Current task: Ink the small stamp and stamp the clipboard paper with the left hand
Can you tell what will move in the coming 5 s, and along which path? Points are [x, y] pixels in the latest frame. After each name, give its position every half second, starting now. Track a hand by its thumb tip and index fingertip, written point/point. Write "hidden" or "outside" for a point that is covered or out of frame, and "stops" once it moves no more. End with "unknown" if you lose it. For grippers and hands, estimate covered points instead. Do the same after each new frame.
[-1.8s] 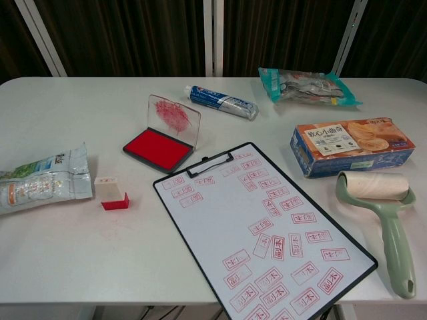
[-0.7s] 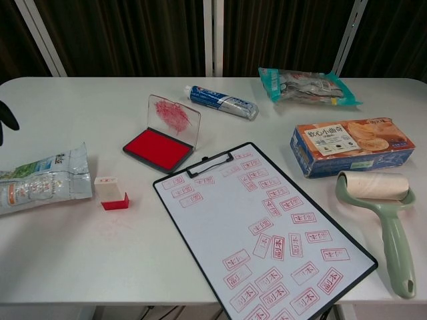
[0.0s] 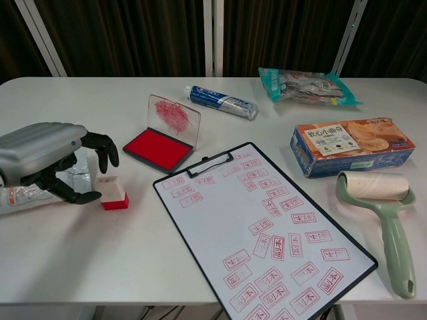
small white and red stamp: [111, 193] [111, 193] [112, 192] [112, 191] [114, 191] [120, 165] [135, 131] [147, 135] [148, 132] [150, 125] [163, 142]
left robot hand: [99, 195]/[115, 165] [105, 194]/[119, 168] [106, 191]/[118, 169] [108, 189]/[117, 171] [113, 189]/[118, 173] [120, 162]/[123, 147] [135, 126]/[137, 111] [148, 131]/[149, 117] [148, 130]/[150, 116] [150, 124]/[152, 109] [162, 140]/[165, 124]

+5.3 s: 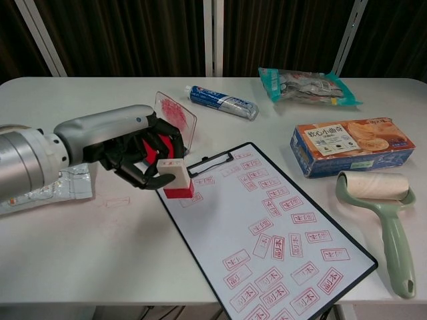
small white and red stamp: [175, 178] [187, 193] [192, 202] [193, 205] [194, 206] [193, 198] [184, 171] [146, 181] [111, 191] [104, 197] [109, 199]
left robot hand: [173, 177]/[179, 159] [186, 193]/[191, 176] [191, 202]/[196, 186] [193, 205]/[197, 189] [194, 208]/[198, 191] [193, 201]/[198, 183] [183, 173]/[188, 153] [145, 183]/[149, 164] [110, 193]/[113, 176] [102, 199]/[106, 182] [101, 199]/[107, 182]

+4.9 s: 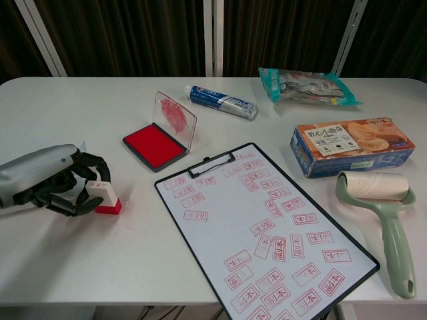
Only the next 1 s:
small white and red stamp: [104, 198] [128, 203] [128, 203]
robot's left hand: [109, 192] [111, 189] [36, 112]

